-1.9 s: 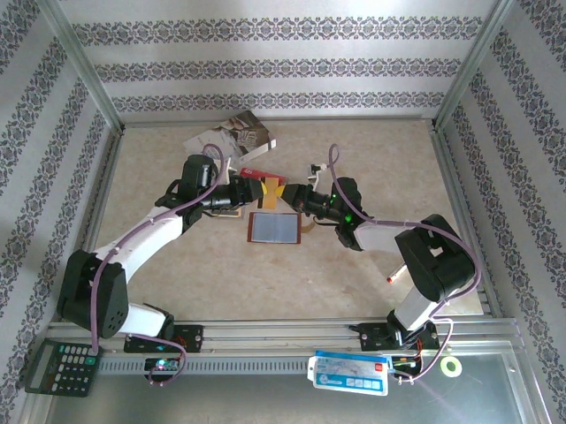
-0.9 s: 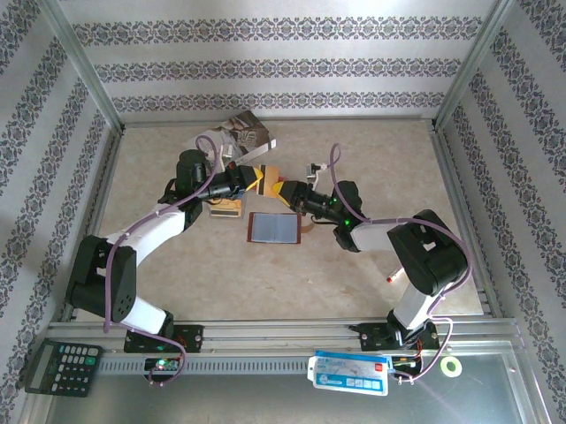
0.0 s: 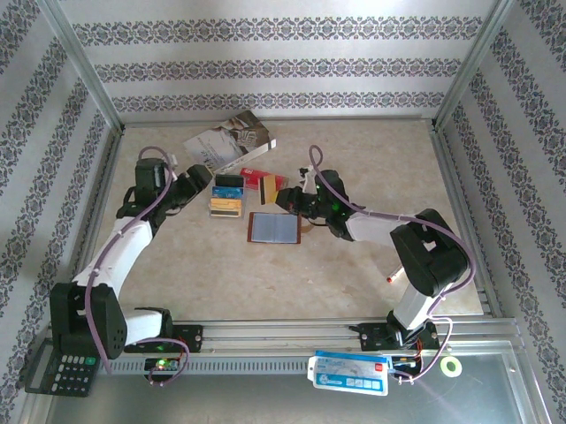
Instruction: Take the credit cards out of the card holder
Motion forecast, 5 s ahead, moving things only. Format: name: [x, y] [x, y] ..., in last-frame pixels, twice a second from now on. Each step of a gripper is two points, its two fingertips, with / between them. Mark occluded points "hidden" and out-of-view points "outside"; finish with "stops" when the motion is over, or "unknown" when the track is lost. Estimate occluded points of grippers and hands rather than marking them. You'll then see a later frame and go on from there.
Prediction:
gold card with black stripe: [268, 189] [244, 178] [237, 183] [230, 189] [226, 194] [226, 198] [226, 202] stops
robot's left gripper: [196, 187]/[210, 174] [173, 202]/[191, 185] [175, 206]/[194, 189] [174, 206]/[193, 188] [175, 206]/[193, 189] [176, 205]/[194, 188] [176, 205]/[194, 188] [176, 205]/[194, 188] [182, 206]/[199, 189] [185, 205]/[202, 188] [189, 207]/[206, 191]
robot's right gripper: [273, 199]/[273, 199] [253, 187]/[253, 187] [241, 188]/[241, 188] [238, 194]/[238, 194] [238, 195]/[238, 195] [239, 198]/[239, 198] [238, 198]/[240, 193] [252, 192]/[265, 184] [269, 215]/[286, 215] [262, 223]/[278, 226] [266, 226]/[282, 228]

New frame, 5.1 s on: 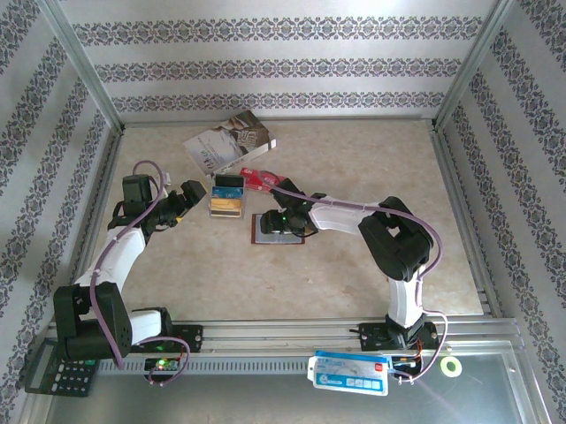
robot's left gripper: [189, 208]/[206, 191] [193, 209]/[211, 193] [195, 205]/[213, 190] [196, 206]/[213, 191] [196, 207]/[214, 191] [209, 211]/[226, 197] [236, 220]/[245, 213] [254, 236]/[258, 232] [258, 238]/[261, 236] [261, 236]/[263, 235] [263, 235]/[265, 233]
robot's right gripper: [267, 227]/[284, 228] [272, 231]/[289, 227] [268, 237]/[288, 234] [269, 238]/[287, 235] [271, 237]/[285, 235] [274, 234]/[281, 233] [273, 233]/[277, 233] [273, 233]/[277, 234] [273, 233]/[277, 233] [273, 233]/[277, 233] [274, 215]/[286, 218]

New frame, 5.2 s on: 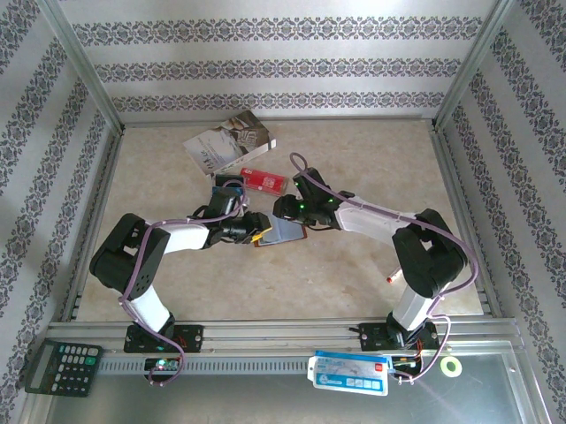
robot's left gripper: [265, 232]/[271, 227] [278, 226]/[287, 219] [277, 218]/[288, 211] [240, 212]/[255, 202] [226, 211]/[247, 200] [228, 215]/[249, 204] [243, 222]/[260, 215] [257, 224]/[267, 222] [260, 230]/[266, 229] stops
robot's right gripper: [277, 211]/[289, 215] [300, 202]/[313, 208] [308, 201]/[322, 208] [271, 215]/[280, 217] [268, 223]/[278, 225] [273, 227]/[283, 231] [277, 212]/[287, 217] [277, 222]/[282, 224] [278, 229]/[281, 230] stops

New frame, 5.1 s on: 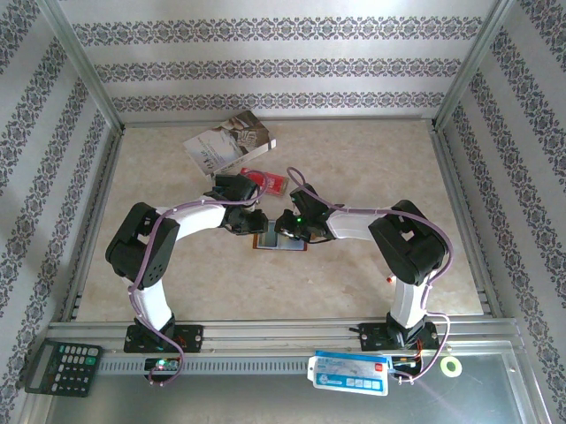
blue credit card: [269, 234] [269, 234] [271, 233] [272, 233] [274, 232] [275, 232] [276, 232] [276, 232] [282, 233] [289, 230] [290, 215]
robot's left gripper: [259, 230]/[265, 230] [259, 230]/[265, 230] [256, 231]/[264, 231] [261, 232]/[266, 232] [262, 232]/[268, 232] [266, 227]/[271, 227] [266, 228]/[272, 227] [266, 228]/[272, 228] [266, 228]/[273, 227] [265, 227]/[273, 226] [243, 201]/[261, 196]
robot's right gripper: [277, 230]/[280, 232] [277, 231]/[278, 232] [282, 230]/[283, 230] [282, 229]/[283, 230] [283, 227]/[284, 228] [284, 228]/[285, 229] [286, 230]/[287, 231] [282, 229]/[286, 231] [288, 230]/[288, 230] [298, 229]/[298, 229] [300, 212]/[300, 212]

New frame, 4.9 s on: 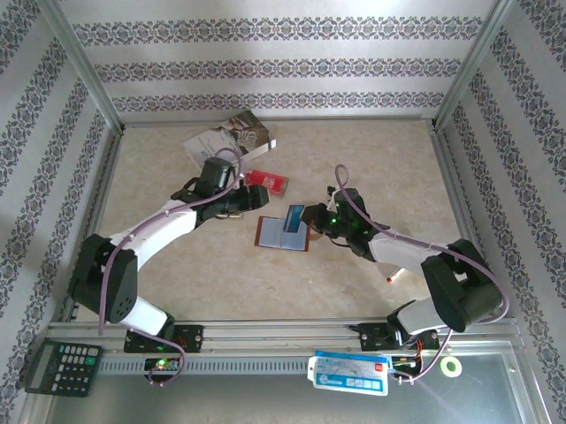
blue credit card: [294, 219] [275, 198] [267, 193] [266, 192] [261, 184] [256, 180] [254, 178] [259, 181] [257, 178] [237, 172] [227, 180]
robot's left gripper: [250, 202]/[267, 198] [250, 198]/[266, 188] [263, 190]/[270, 184] [267, 186]/[267, 185] [260, 177]/[260, 177] [254, 173]/[254, 173] [253, 172]/[253, 172] [240, 179]/[246, 171] [183, 203]/[201, 189] [172, 207]/[191, 189] [172, 211]/[191, 193]
robot's right gripper: [301, 215]/[301, 215] [285, 194]/[285, 194] [277, 188]/[277, 188] [277, 188]/[277, 188] [270, 190]/[272, 194] [267, 189]/[270, 194] [261, 186]/[262, 189] [264, 192]/[264, 192] [271, 185]/[271, 185] [245, 181]/[245, 181] [240, 183]/[240, 183]

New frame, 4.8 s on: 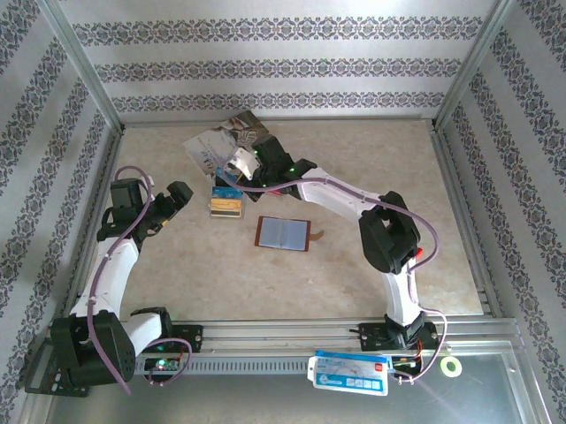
blue credit card: [227, 178] [227, 183] [226, 187] [226, 192] stops
robot's left gripper: [170, 211]/[189, 192] [174, 211]/[193, 193] [175, 212]/[194, 194] [176, 211]/[194, 194] [177, 209]/[195, 191] [180, 204]/[196, 187] [180, 205]/[196, 187] [181, 205]/[197, 188] [183, 206]/[198, 188] [209, 214]/[222, 201] [250, 234]/[252, 232]
robot's right gripper: [240, 182]/[240, 182] [239, 184]/[239, 184] [240, 190]/[240, 190] [236, 190]/[238, 185] [248, 189]/[261, 180] [270, 223]/[286, 222] [264, 231]/[282, 229] [263, 231]/[281, 228] [268, 228]/[279, 226] stops

